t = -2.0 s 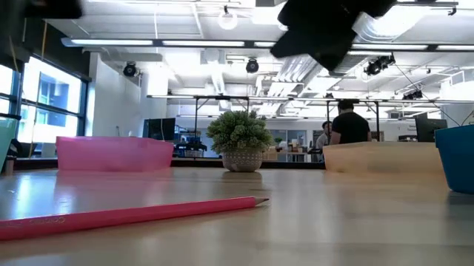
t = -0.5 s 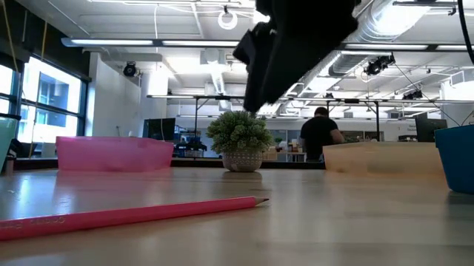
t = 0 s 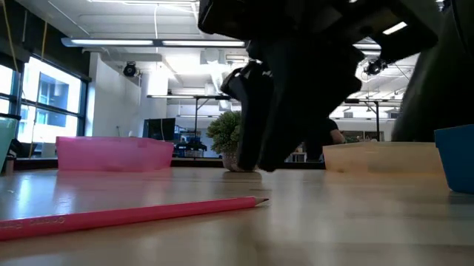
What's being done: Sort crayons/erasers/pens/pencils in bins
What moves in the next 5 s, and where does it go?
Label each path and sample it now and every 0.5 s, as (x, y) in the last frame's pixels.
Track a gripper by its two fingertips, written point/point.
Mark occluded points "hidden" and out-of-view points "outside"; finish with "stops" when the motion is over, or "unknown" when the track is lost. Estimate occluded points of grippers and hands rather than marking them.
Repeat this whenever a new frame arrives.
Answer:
pink pencil: (126, 216) (126, 216) (127, 209) (127, 200) (127, 199) stops
robot's left gripper: outside outside outside outside outside outside outside outside (18, 182)/outside (65, 179)/(48, 184) (61, 215)/(42, 226)
robot's right gripper: (266, 169)/(248, 168) (268, 215)/(250, 209) (272, 230)/(269, 228) (280, 238)/(280, 238) (279, 237)/(279, 237) (277, 236)/(277, 236) (276, 237)/(276, 237) (275, 236)/(275, 236) (274, 236)/(274, 236) stops

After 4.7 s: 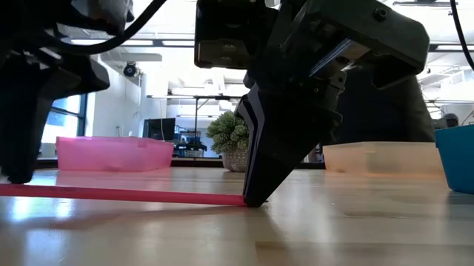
pink pencil: (127, 195) (127, 197) (126, 198) (123, 184) (111, 104) (73, 51) (16, 43) hidden hidden hidden hidden
robot's left gripper: (63, 190)/(43, 197) (64, 214)/(46, 224) (49, 219)/(47, 220) (34, 208)/(33, 209) (38, 151)/(38, 151) outside outside outside outside outside outside
robot's right gripper: (272, 236)/(272, 236) (270, 235)/(270, 235) (269, 235)/(269, 235) (280, 172)/(276, 171) (326, 173)/(319, 169) (300, 106)/(296, 106) (269, 97)/(270, 99) (255, 103)/(259, 105) (248, 74)/(252, 77) outside outside

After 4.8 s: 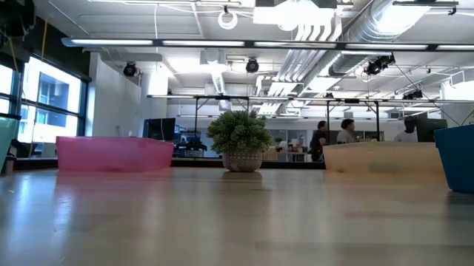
robot's left gripper: outside outside outside outside outside outside (110, 8)/(110, 8) (117, 28)/(117, 28) (120, 39)/(120, 39) stops
robot's right gripper: outside (329, 1)/(330, 5) (358, 33)/(359, 38) (379, 35)/(378, 40) (379, 54)/(378, 59) (375, 56)/(375, 62) (362, 78)/(363, 84) (359, 85)/(358, 91) stops

